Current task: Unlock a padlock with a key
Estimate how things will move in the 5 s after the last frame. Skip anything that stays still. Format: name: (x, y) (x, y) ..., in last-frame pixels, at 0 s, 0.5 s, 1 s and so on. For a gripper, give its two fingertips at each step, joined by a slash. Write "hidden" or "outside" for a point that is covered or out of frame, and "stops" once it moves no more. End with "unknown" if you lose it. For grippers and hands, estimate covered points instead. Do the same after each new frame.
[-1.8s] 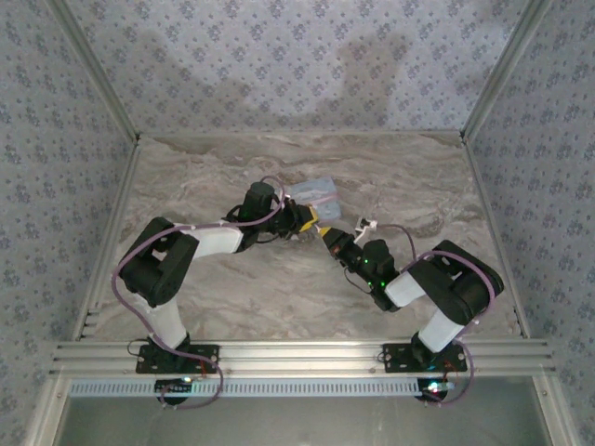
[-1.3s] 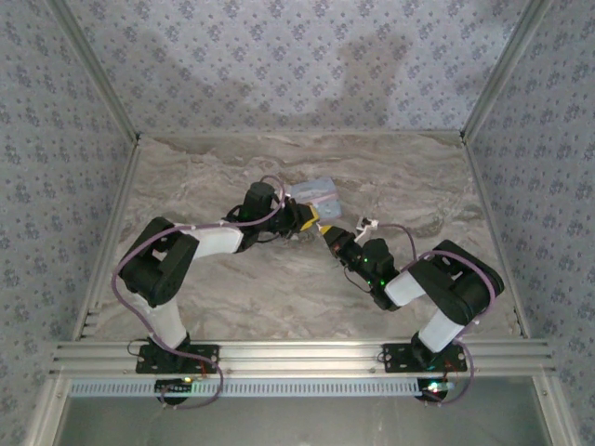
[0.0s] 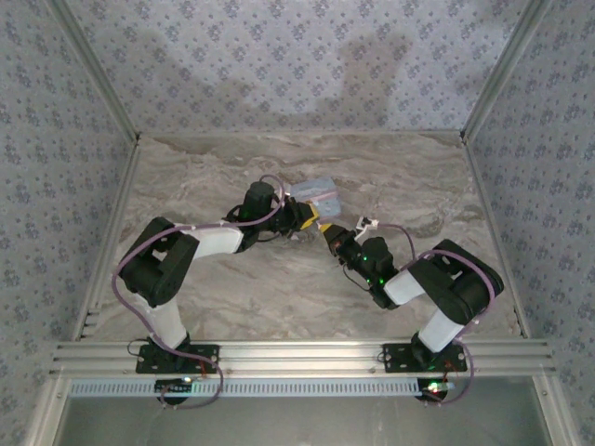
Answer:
light blue cartoon tin box: (314, 202) (315, 202) (316, 201) (316, 201) (317, 201) (317, 200) (316, 199) (316, 199) (314, 202) (316, 209) (318, 216)
small blue padlock with key: (316, 220) (317, 220) (318, 219) (318, 218) (318, 218) (319, 217) (321, 218) (321, 219) (319, 225) (319, 232) (318, 239)
robot's left gripper: (317, 214)/(318, 213) (318, 214)/(319, 212) (318, 213)/(319, 212) (318, 212)/(318, 211) (319, 213)/(320, 211) (320, 214)/(321, 212) (322, 215)/(323, 214) (323, 217)/(324, 215) (322, 221)/(323, 220) (320, 234)/(322, 233) (318, 239)/(320, 237)
robot's right gripper: (322, 225)/(322, 225) (323, 224)/(324, 225) (323, 224)/(323, 224) (323, 223)/(323, 223) (324, 219)/(324, 220) (324, 219)/(324, 219) (325, 220)/(325, 220) (326, 221)/(326, 222) (325, 225)/(325, 225) (327, 232)/(329, 239) (342, 246)/(348, 252)

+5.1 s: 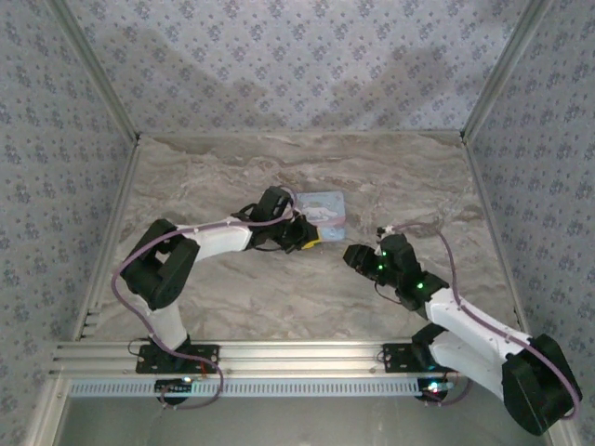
robot's right gripper: (344, 250)/(352, 255) (324, 252)/(337, 249) (316, 253)/(330, 248) (312, 249)/(323, 244) (315, 248)/(320, 246) (311, 249)/(322, 243) (315, 248)/(327, 243) (313, 248)/(324, 243) (316, 244)/(316, 244) (315, 247)/(324, 243) (314, 247)/(322, 244)

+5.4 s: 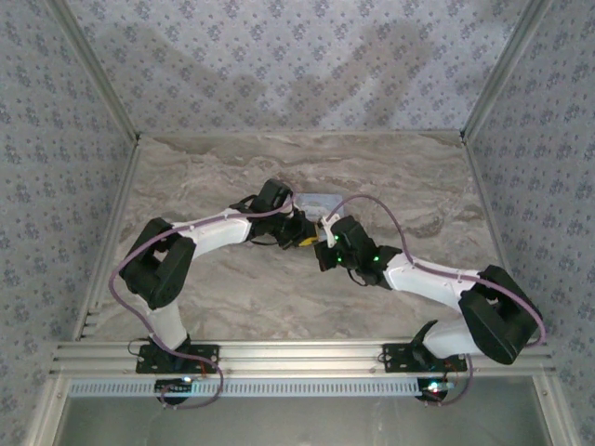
robot's left gripper: (316, 237)/(318, 236) (315, 240)/(317, 239) (310, 249)/(315, 246) (302, 255)/(308, 251) (283, 239)/(289, 235) (274, 234)/(281, 229) (275, 235)/(282, 229) (275, 235)/(282, 229) (275, 235)/(282, 229) (275, 233)/(282, 228) (273, 227)/(280, 221)
robot's right gripper: (315, 244)/(316, 244) (317, 249)/(326, 246) (324, 251)/(334, 248) (325, 252)/(334, 249) (315, 263)/(325, 259) (303, 258)/(315, 252) (302, 251)/(316, 244) (304, 256)/(318, 249) (307, 255)/(311, 253) (312, 257)/(313, 256) (314, 261)/(315, 261)

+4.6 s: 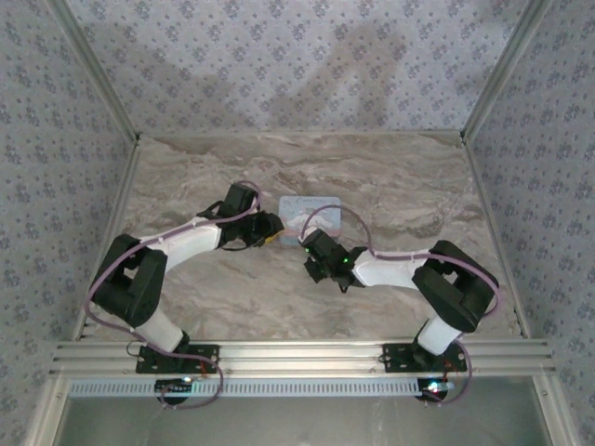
robot's left gripper: (274, 233)/(281, 227) (273, 226)/(280, 220) (277, 222)/(284, 216) (278, 222)/(285, 216) (280, 223)/(287, 217) (281, 223)/(288, 218) (266, 225)/(274, 218) (246, 234)/(269, 217) (242, 241)/(268, 227) (239, 244)/(266, 231) (237, 245)/(263, 232)
robot's right gripper: (313, 258)/(314, 257) (314, 261)/(315, 261) (312, 260)/(313, 260) (311, 259)/(311, 259) (309, 260)/(309, 259) (305, 260)/(305, 260) (301, 255)/(301, 255) (315, 243)/(315, 243) (356, 231)/(356, 230) (399, 231)/(399, 231) (402, 243)/(402, 243)

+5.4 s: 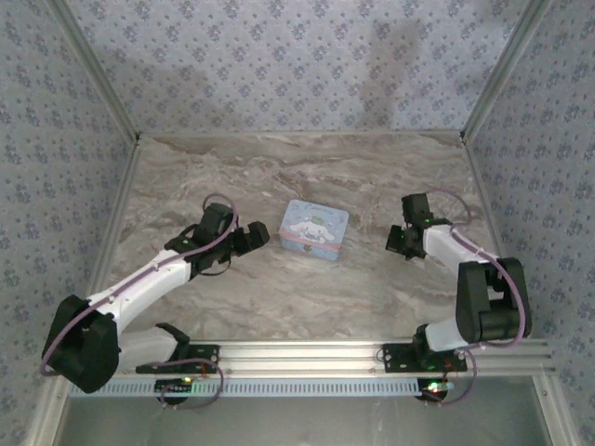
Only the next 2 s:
robot's left gripper: (236, 245)/(263, 232) (236, 245)/(263, 232) (220, 237)/(249, 224) (159, 220)/(193, 212) (157, 222)/(189, 214)
robot's right gripper: (397, 243)/(398, 244) (393, 241)/(403, 244) (393, 219)/(426, 229) (411, 210)/(446, 218) (411, 211)/(444, 218)

